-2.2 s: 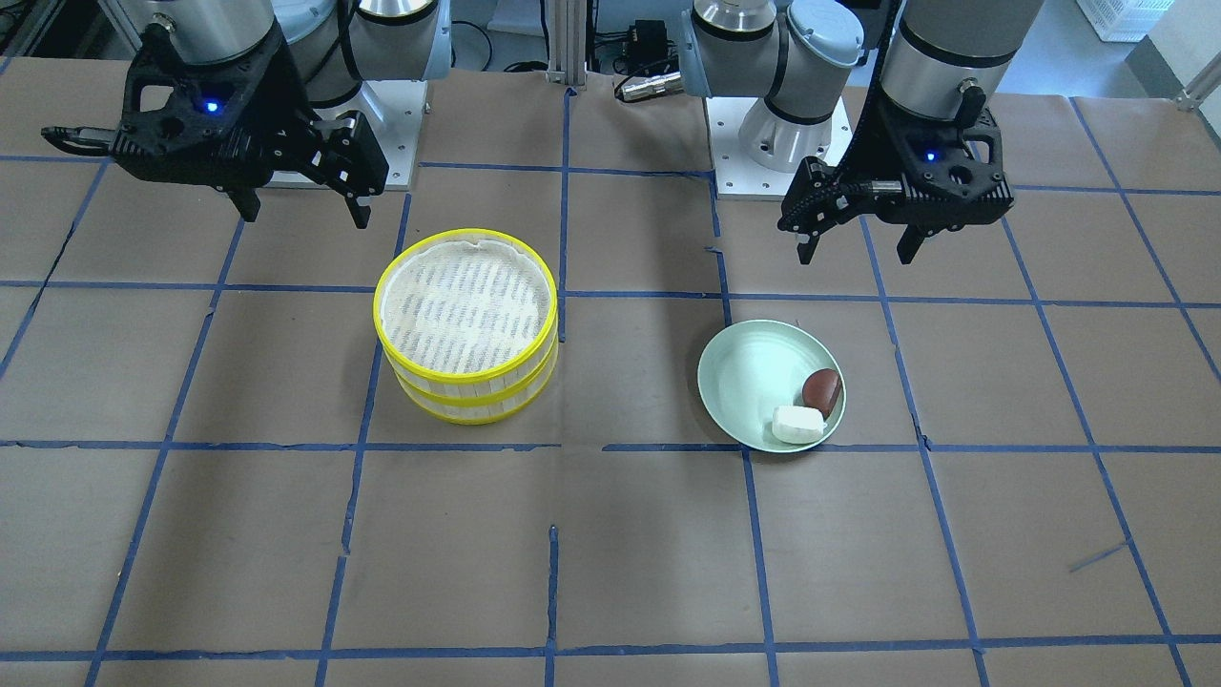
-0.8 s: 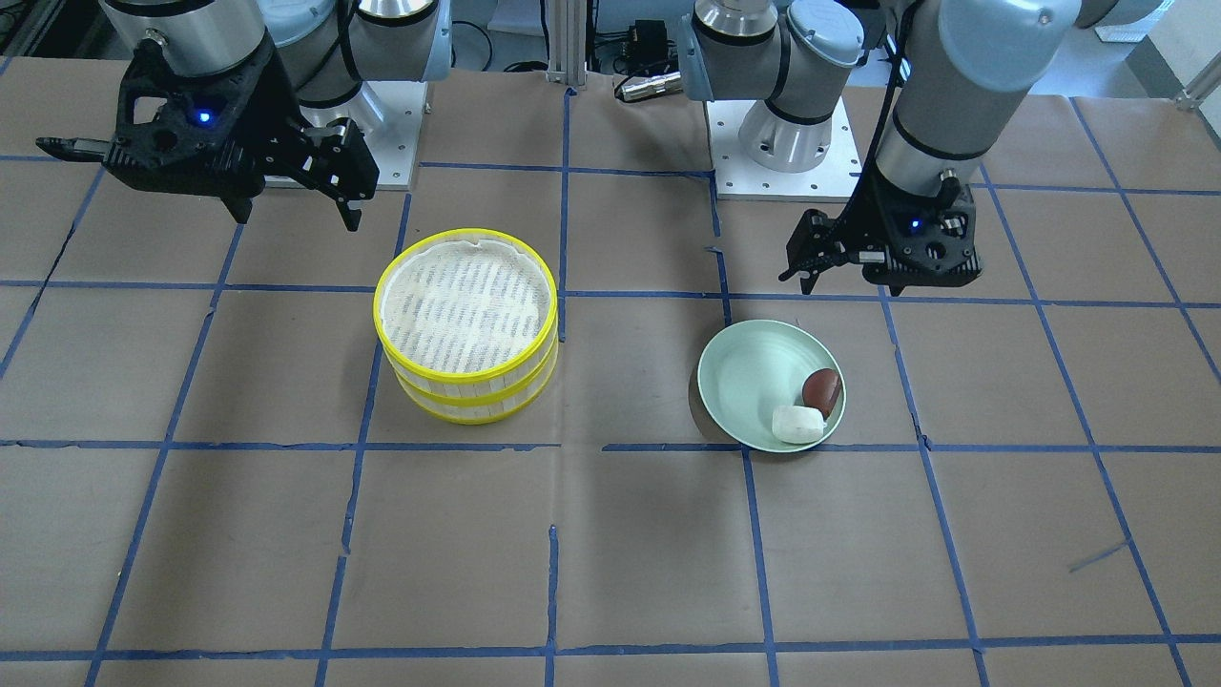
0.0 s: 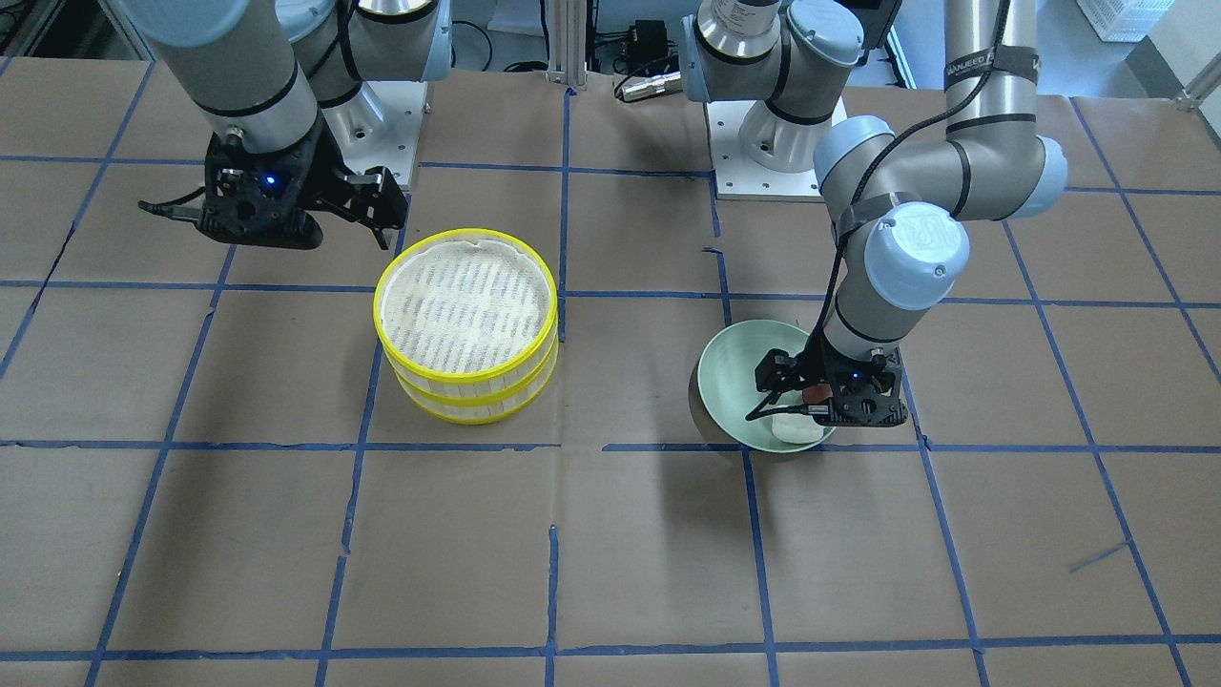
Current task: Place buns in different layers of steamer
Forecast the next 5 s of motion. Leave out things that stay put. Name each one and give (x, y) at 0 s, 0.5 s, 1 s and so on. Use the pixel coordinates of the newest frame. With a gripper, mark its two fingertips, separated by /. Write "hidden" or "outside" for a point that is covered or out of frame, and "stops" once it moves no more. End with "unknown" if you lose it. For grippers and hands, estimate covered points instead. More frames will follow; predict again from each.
yellow-rimmed steamer layer: (465, 317) (465, 317) (465, 317) (466, 318) (468, 321) (445, 323) (356, 324) (270, 324) (251, 316) (274, 316) (318, 321)
white bun: (796, 424) hidden hidden hidden hidden hidden hidden (675, 359) hidden hidden hidden
robot's left gripper: (840, 402)/(771, 400) (834, 424)/(767, 422) (825, 437)/(768, 436) (804, 435)/(779, 436) (813, 424)/(806, 425) (821, 375)/(814, 376) (760, 363)/(753, 364) (675, 357)/(668, 359) (561, 351)/(555, 353) (552, 340)/(516, 356) (613, 350)/(541, 365)
robot's right gripper: (384, 241)/(299, 235) (408, 299)/(335, 295) (410, 307)/(350, 304) (410, 310)/(354, 308) (398, 312)/(371, 311) (384, 312)/(377, 312) (320, 322)/(313, 321) (173, 319)/(165, 319) (149, 311)/(142, 311) (152, 311)/(144, 311) (171, 314)/(163, 315)

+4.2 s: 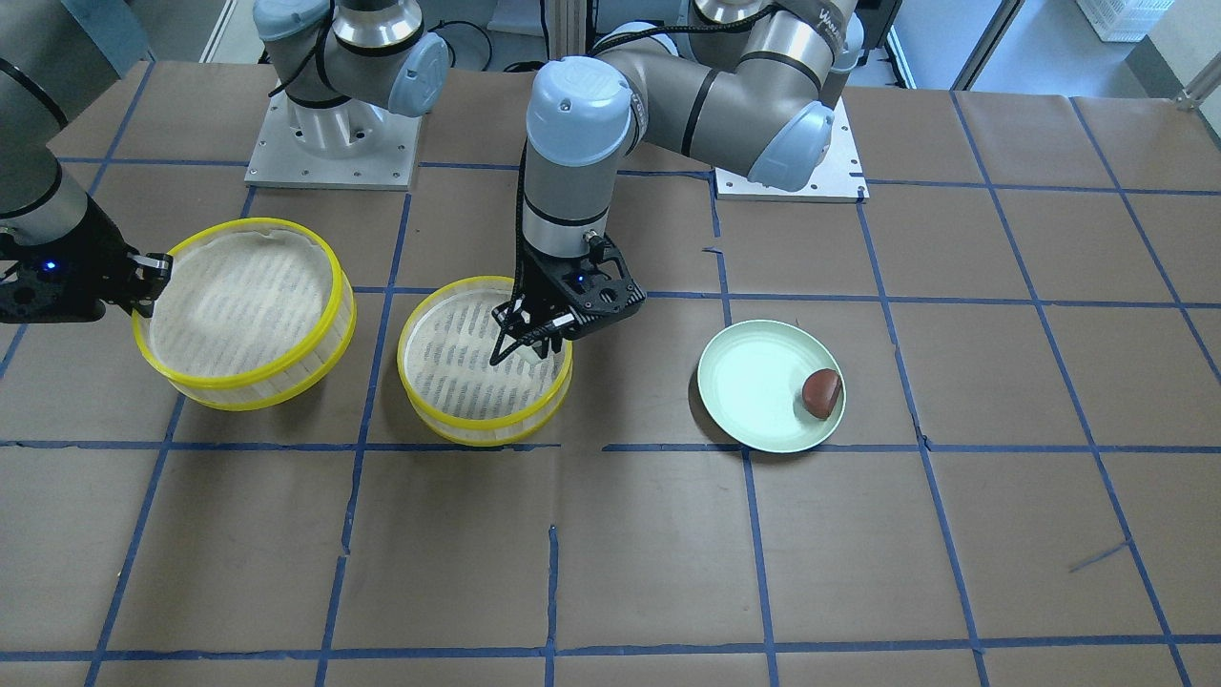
yellow-rimmed steamer layer: (244, 313) (289, 318) (334, 322) (389, 327) (455, 332) (483, 333) (480, 332) (478, 330) (471, 328) stops
brown bun: (822, 393) (822, 393) (822, 393) (822, 393) (822, 393) (822, 393) (822, 393) (822, 393) (826, 387) (785, 377) (663, 363)
robot's left gripper: (548, 347)/(541, 350) (559, 332)/(503, 355) (664, 365)/(591, 376) (784, 375)/(711, 379) (834, 368)/(769, 377) (842, 370)/(782, 380) (847, 392)/(787, 401) (832, 398)/(797, 404) (827, 401)/(821, 402) (812, 358)/(805, 360) (700, 336)/(693, 338)
robot's right gripper: (150, 311)/(142, 311) (153, 311)/(146, 311) (200, 318)/(193, 318) (327, 326)/(320, 326) (389, 333)/(382, 334) (395, 333)/(389, 333) (394, 331)/(388, 332) (388, 327)/(381, 327) (380, 324)/(373, 324) (397, 324)/(345, 326) (368, 288)/(278, 289)

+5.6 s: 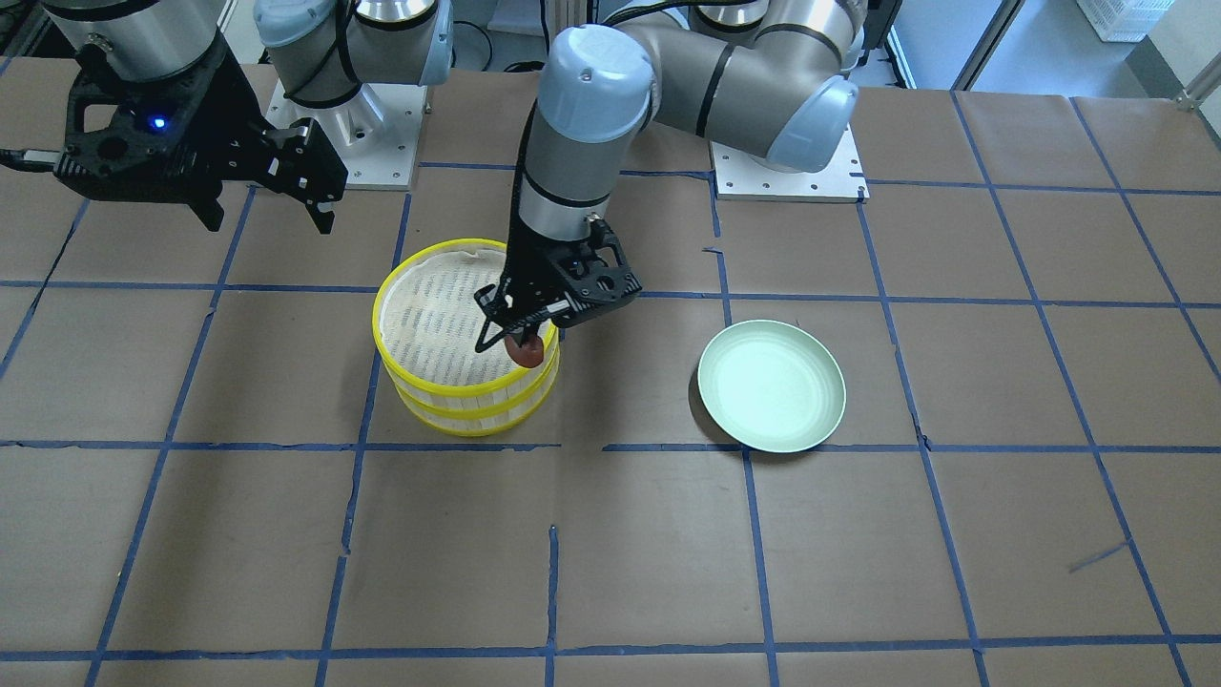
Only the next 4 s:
brown bun: (527, 347) (506, 342) (487, 337) (494, 313) (501, 288) (506, 271) stops
robot's left gripper: (524, 332)/(517, 335) (508, 327)/(468, 341) (531, 311)/(461, 331) (620, 346)/(543, 357) (807, 314)/(721, 313) (905, 233)/(819, 231) (904, 213)/(820, 210) (895, 206)/(811, 203) (893, 205)/(810, 202)

